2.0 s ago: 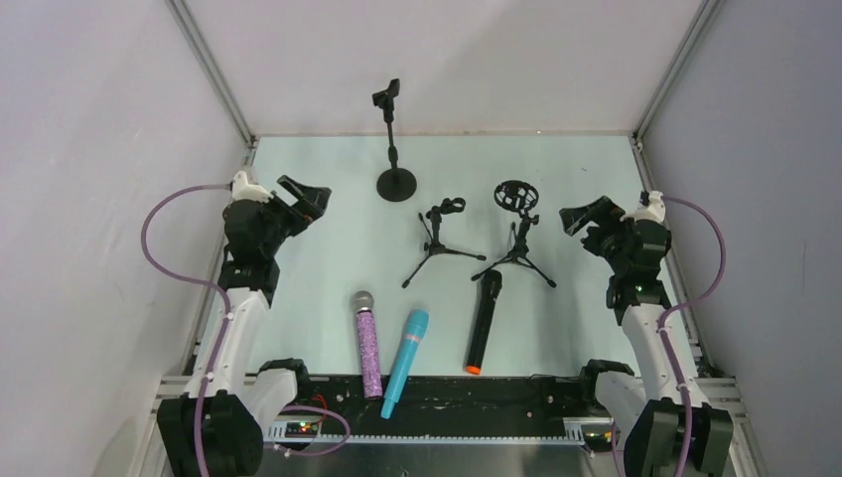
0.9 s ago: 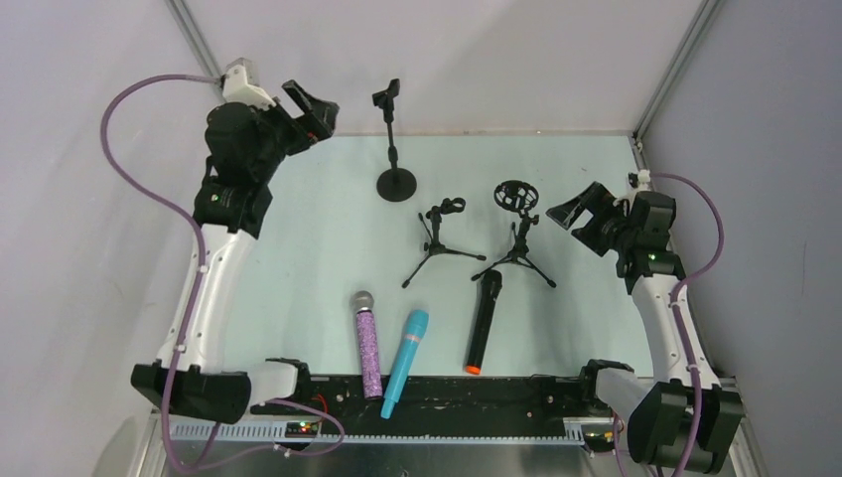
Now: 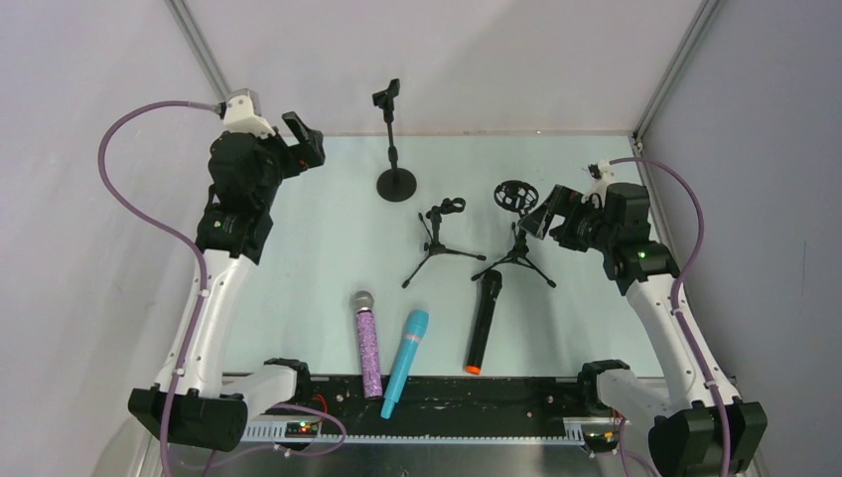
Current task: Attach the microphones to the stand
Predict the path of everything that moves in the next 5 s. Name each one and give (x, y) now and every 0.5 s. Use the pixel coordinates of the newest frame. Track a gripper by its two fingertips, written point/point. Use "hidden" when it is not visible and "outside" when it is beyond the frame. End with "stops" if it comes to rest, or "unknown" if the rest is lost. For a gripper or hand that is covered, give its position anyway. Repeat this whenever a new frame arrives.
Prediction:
robot's left gripper: (279, 143)/(319, 132) (282, 140)/(321, 131) (284, 142)/(324, 133) (285, 141)/(324, 132) (286, 143)/(325, 135) (286, 144)/(325, 135) (286, 144)/(325, 135) (308, 150)/(344, 142) (326, 205)/(357, 196) (333, 256)/(363, 244) (332, 259)/(362, 248)
robot's right gripper: (521, 222)/(550, 230) (519, 236)/(551, 243) (496, 297)/(528, 301) (475, 326)/(511, 324) (468, 322)/(502, 315) (467, 322)/(481, 315) (458, 323)/(490, 303) (473, 263)/(510, 251) (520, 234)/(556, 234) (505, 234)/(541, 236) (501, 220)/(536, 219)

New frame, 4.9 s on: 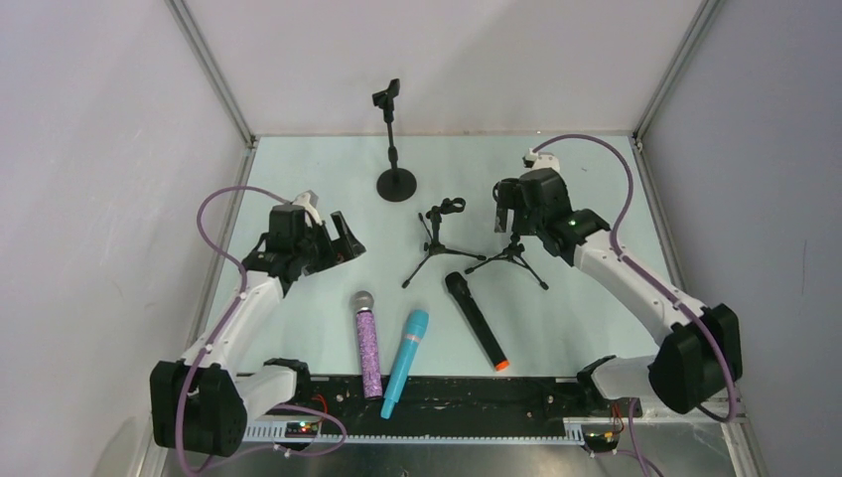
purple glitter microphone: (367, 344) (367, 344) (367, 344) (367, 344) (367, 344) (367, 344) (367, 344) (367, 344) (366, 336) (353, 301) (349, 275)
black tripod stand with ring shock mount: (514, 233) (513, 234) (515, 240) (520, 249) stops
robot's left gripper: (333, 260)/(363, 249) (331, 259)/(362, 248) (330, 257)/(361, 246) (329, 255)/(360, 244) (329, 255)/(360, 245) (334, 284)/(368, 275) (345, 321)/(378, 312) (359, 320)/(376, 318) (361, 313)/(374, 311) (348, 259)/(362, 258) (341, 244)/(354, 244)
robot's right gripper: (500, 218)/(537, 218) (511, 222)/(526, 222) (516, 230)/(531, 229) (515, 242)/(545, 241) (516, 231)/(557, 231) (517, 223)/(558, 223) (504, 228)/(542, 227) (499, 230)/(536, 228) (498, 230)/(534, 228) (495, 230)/(532, 227) (488, 231)/(523, 225)

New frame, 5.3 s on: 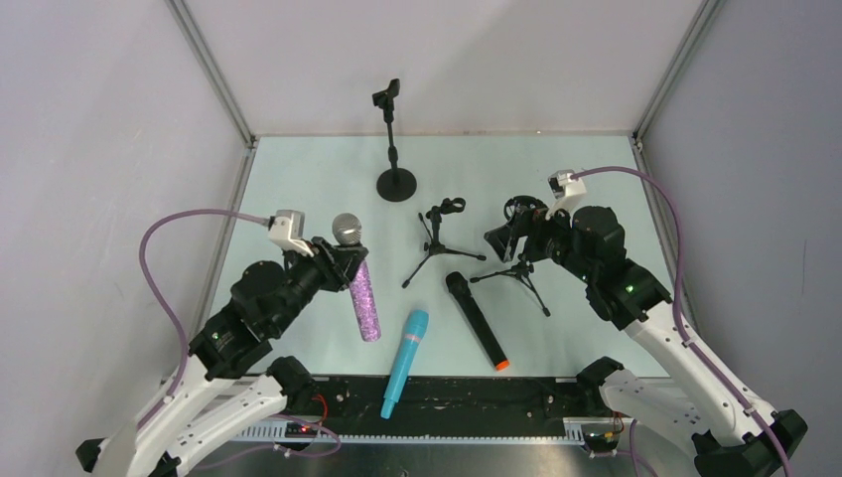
purple glitter microphone: (358, 275) (367, 281) (372, 282) (381, 280) (398, 276) (414, 271) (418, 269) (417, 268) (416, 271) (437, 256) (460, 240)
robot's left gripper: (353, 246)/(365, 247) (363, 252)/(375, 253) (368, 253)/(380, 254) (373, 250)/(384, 251) (399, 241)/(408, 243) (421, 241)/(427, 245) (419, 237)/(425, 242) (419, 237)/(425, 242) (413, 232)/(428, 244) (407, 230)/(425, 237) (399, 248)/(418, 246)
robot's right gripper: (486, 234)/(520, 226) (483, 239)/(514, 232) (481, 243)/(511, 235) (474, 251)/(499, 238) (460, 280)/(476, 261) (433, 291)/(439, 267) (409, 282)/(409, 265) (405, 278)/(404, 270) (404, 279)/(403, 271) (416, 269)/(417, 261) (446, 245)/(451, 237)

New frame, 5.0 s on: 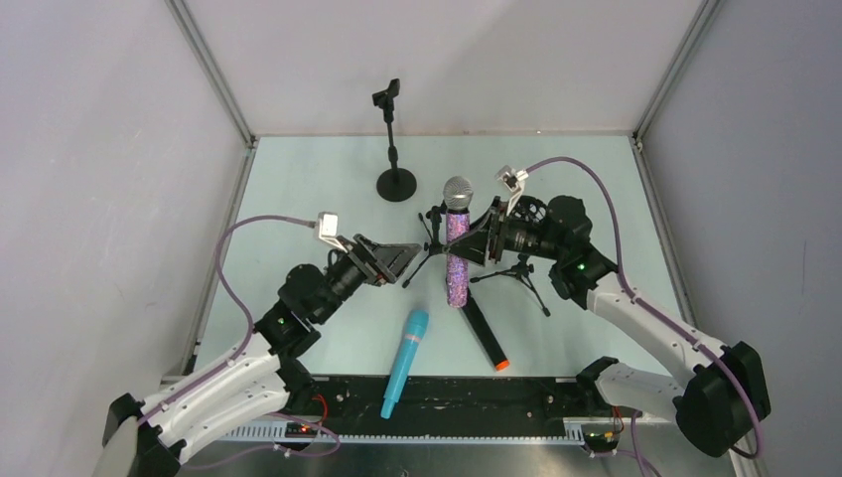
purple glitter microphone: (458, 241) (476, 230) (496, 213) (517, 191) (535, 170) (538, 164) (541, 157) (538, 162) stops
robot's left gripper: (400, 245)/(418, 244) (394, 277)/(420, 269) (388, 274)/(422, 276) (383, 267)/(418, 274) (383, 268)/(419, 274) (385, 271)/(421, 276) stops
robot's right gripper: (444, 246)/(448, 238) (463, 236)/(470, 228) (481, 218)/(490, 211) (505, 191)/(519, 187) (520, 168)/(537, 163) (528, 160)/(546, 155) (529, 154)/(547, 150) (527, 161)/(545, 157) (526, 161)/(543, 158) (523, 162)/(541, 159) (528, 171)/(545, 167)

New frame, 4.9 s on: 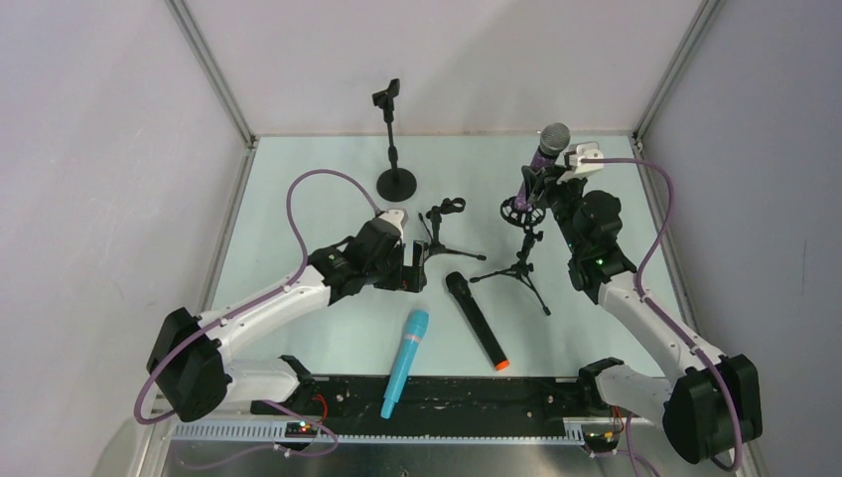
purple glitter microphone: (539, 166) (541, 173) (539, 171) (538, 175) (532, 173) (529, 176) (528, 191) (528, 197) (530, 205) (530, 213) (530, 213)
robot's left gripper: (389, 276)/(425, 281) (390, 277)/(426, 282) (391, 277)/(426, 282) (391, 278)/(426, 282) (392, 279)/(427, 284) (392, 280)/(427, 285) (392, 280)/(428, 285) (390, 277)/(425, 281) (384, 267)/(421, 270) (380, 261)/(417, 263) (378, 259)/(415, 261)
robot's right gripper: (526, 166)/(543, 163) (527, 175)/(544, 172) (525, 174)/(542, 171) (524, 181)/(542, 176) (519, 179)/(536, 173) (514, 187)/(531, 182) (517, 195)/(533, 191) (517, 203)/(533, 199) (520, 210)/(536, 206) (511, 202)/(545, 195) (516, 197)/(555, 189)

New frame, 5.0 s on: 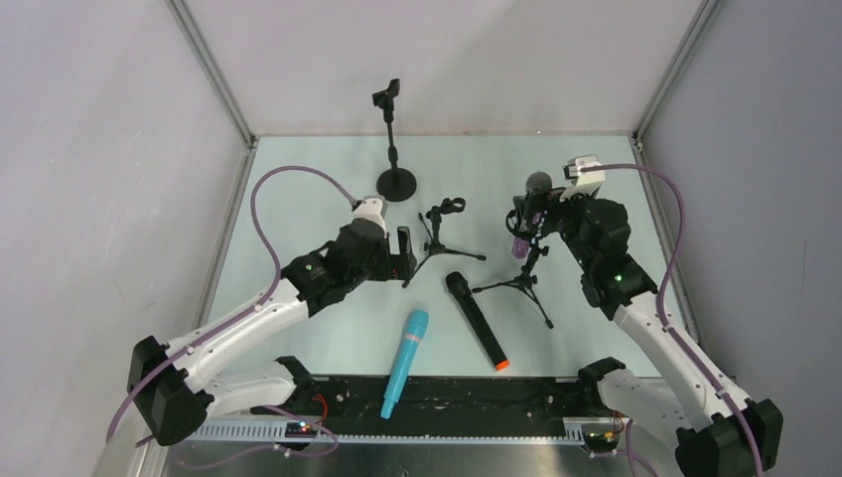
purple glitter microphone: (530, 213) (530, 213) (530, 213) (530, 213) (530, 213) (528, 213) (530, 207) (536, 192) (548, 169) (567, 147) (601, 133)
black tripod stand with ring shock mount: (524, 262) (524, 262) (524, 262) (524, 262) (524, 262) (523, 262) (526, 260) (535, 253) (543, 233) (556, 211) (584, 196)
robot's left gripper: (377, 259)/(415, 260) (357, 249)/(395, 245) (358, 251)/(396, 247) (365, 253)/(403, 250) stops
robot's right gripper: (516, 197)/(556, 189) (538, 205)/(580, 203) (528, 258)/(568, 256) (520, 265)/(557, 264) (519, 253)/(543, 252) (522, 248)/(537, 247) (527, 243)/(542, 242) (536, 225)/(552, 223) (549, 199)/(566, 198) (558, 173)/(575, 173) (594, 160)/(612, 163)

